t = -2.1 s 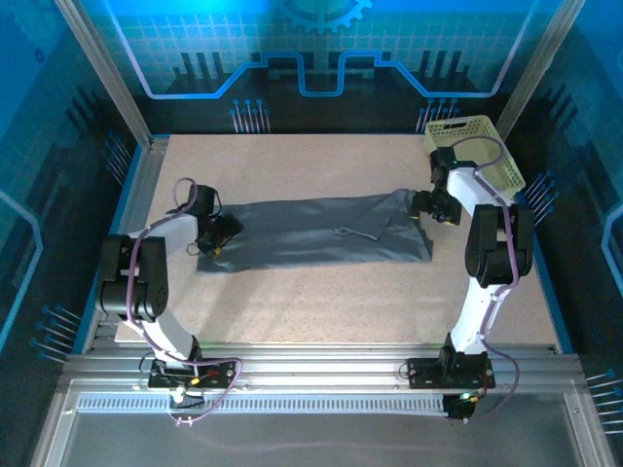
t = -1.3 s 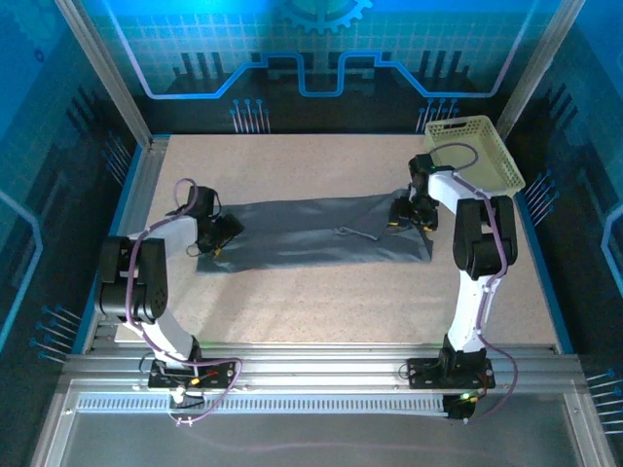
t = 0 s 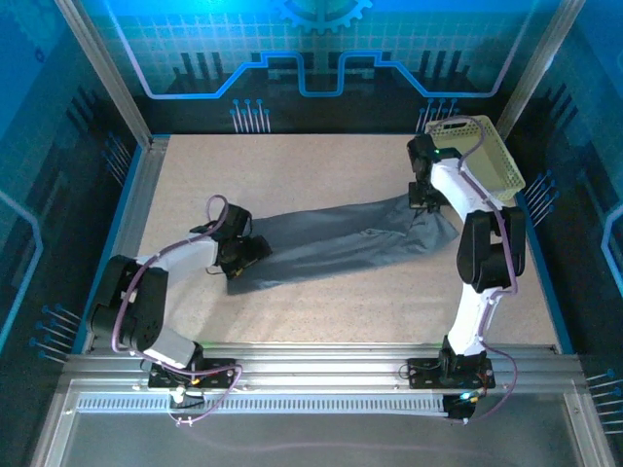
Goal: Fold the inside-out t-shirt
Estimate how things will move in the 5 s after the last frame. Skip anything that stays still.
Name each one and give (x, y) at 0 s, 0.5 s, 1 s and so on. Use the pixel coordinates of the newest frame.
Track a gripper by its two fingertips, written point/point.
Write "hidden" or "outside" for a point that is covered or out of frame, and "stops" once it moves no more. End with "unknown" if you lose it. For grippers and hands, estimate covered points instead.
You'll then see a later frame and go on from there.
grey t-shirt: (342, 240) (326, 240) (310, 245) (296, 254) (287, 255) (283, 256) stops
robot's left gripper: (241, 268)/(264, 254) (223, 265)/(246, 249) (229, 272)/(246, 259) (229, 273)/(241, 264) (229, 273)/(239, 266) (229, 274)/(244, 262) (214, 254)/(234, 240) (236, 233)/(255, 223) (238, 247)/(241, 246) (230, 263)/(243, 255) (234, 229)/(253, 217)
robot's right gripper: (429, 207)/(430, 207) (391, 181)/(392, 181) (306, 219)/(307, 218) (280, 233)/(281, 233) (264, 225)/(265, 225) (246, 233)/(258, 230) (270, 222)/(290, 214) (318, 248)/(338, 240) (320, 243)/(340, 236) (308, 230)/(328, 225) (313, 240)/(332, 234)

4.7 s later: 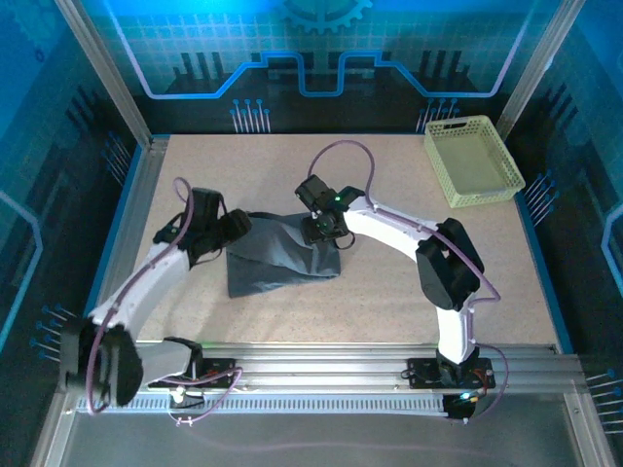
robot's left gripper: (226, 234)/(244, 223) (238, 227)/(255, 217) (246, 226)/(248, 225) (235, 274)/(235, 274) (221, 292)/(222, 291) (210, 291)/(224, 279) (223, 227)/(242, 216) (229, 219)/(230, 218) (223, 222)/(233, 214) (233, 223)/(239, 219) (230, 228)/(241, 222)
robot's right gripper: (311, 236)/(330, 230) (313, 240)/(332, 234) (313, 239)/(333, 234) (304, 216)/(323, 212) (312, 226)/(328, 223) (319, 221)/(338, 217) (318, 231)/(337, 225) (322, 256)/(340, 250) (323, 262)/(341, 257) (326, 263)/(344, 258) (328, 264)/(346, 260)

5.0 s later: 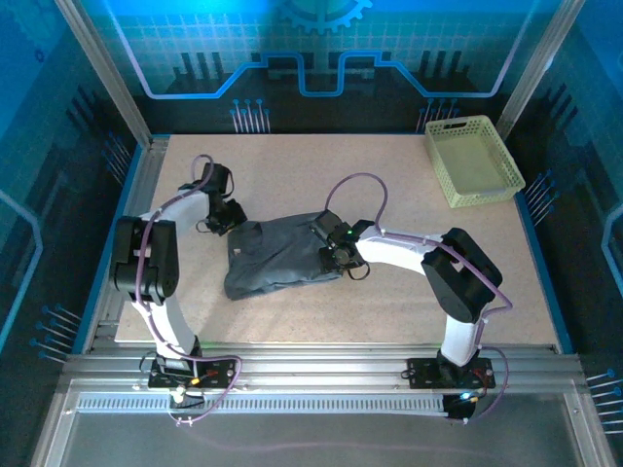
grey t-shirt: (282, 255) (282, 254) (285, 252) (295, 252) (305, 251) (315, 251) (317, 252) (318, 253) (318, 254) (316, 257) (314, 261)
robot's left gripper: (230, 228)/(241, 222) (229, 223)/(230, 223) (210, 225)/(225, 214) (243, 280)/(258, 273) (235, 274)/(244, 266) (275, 213)/(288, 207) (251, 227)/(274, 217) (257, 235)/(274, 227) (259, 235)/(272, 229) (269, 229)/(277, 225) (288, 222)/(289, 221)
robot's right gripper: (328, 264)/(346, 260) (333, 266)/(351, 263) (332, 257)/(352, 252) (303, 215)/(317, 214) (331, 222)/(342, 225) (344, 275)/(359, 278) (336, 208)/(354, 209) (327, 208)/(343, 208) (323, 211)/(338, 212) (330, 219)/(332, 220) (335, 228)/(337, 228)

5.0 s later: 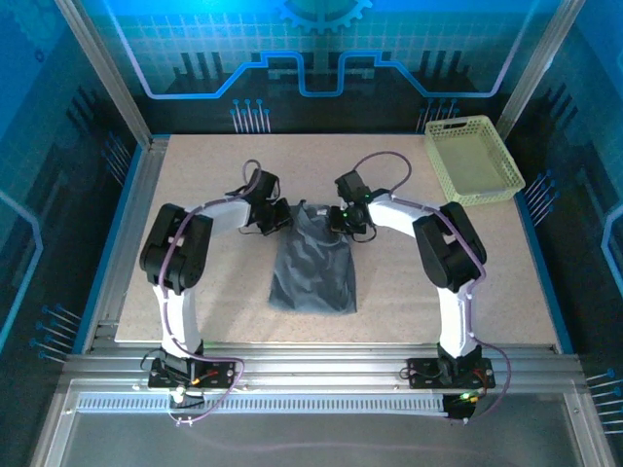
grey t-shirt: (314, 261) (315, 250) (316, 219) (325, 137) (331, 181) (340, 250) (338, 244) stops
robot's left gripper: (289, 221)/(289, 221) (275, 213)/(276, 213) (273, 187)/(273, 186) (286, 109)/(286, 109) (299, 167)/(299, 167) (304, 248)/(304, 248) (298, 242)/(298, 242) (295, 240)/(296, 240) (275, 240)/(293, 231) (285, 269)/(305, 264) (302, 267)/(313, 265)
robot's right gripper: (334, 228)/(336, 228) (341, 212)/(342, 212) (344, 187)/(345, 187) (356, 114)/(358, 115) (355, 165)/(357, 165) (373, 241)/(374, 241) (369, 235)/(371, 235) (364, 229)/(366, 229) (357, 217)/(378, 217) (364, 257)/(385, 257) (361, 255)/(376, 255)

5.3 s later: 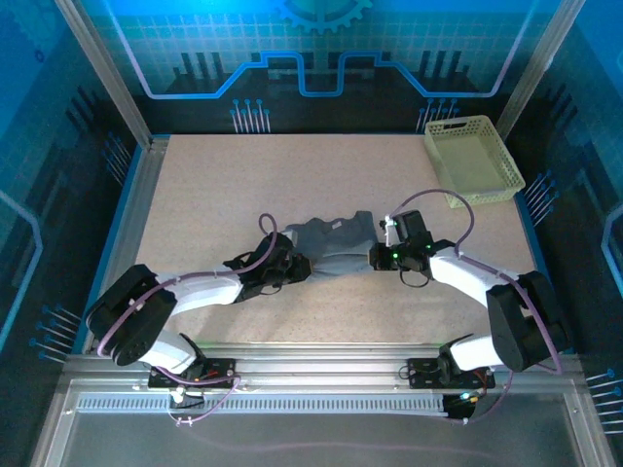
grey t-shirt: (335, 246) (333, 249) (334, 249) (335, 249) (336, 250) (337, 250) (330, 245) (282, 217) (228, 187) (217, 182) (206, 176)
robot's left gripper: (306, 267)/(308, 267) (288, 271)/(305, 270) (301, 237)/(315, 233) (286, 241)/(305, 234) (293, 258)/(312, 252) (274, 250)/(300, 244) (333, 264)/(361, 266) (272, 234)/(297, 232) (212, 202)/(239, 200) (195, 190)/(224, 198) (187, 209)/(221, 208)
robot's right gripper: (371, 257)/(373, 257) (371, 253)/(390, 253) (352, 230)/(369, 231) (357, 226)/(381, 229) (350, 247)/(376, 249) (353, 246)/(380, 248) (387, 230)/(419, 235) (391, 240)/(423, 245) (400, 237)/(433, 243) (397, 238)/(430, 243) (413, 226)/(448, 228)

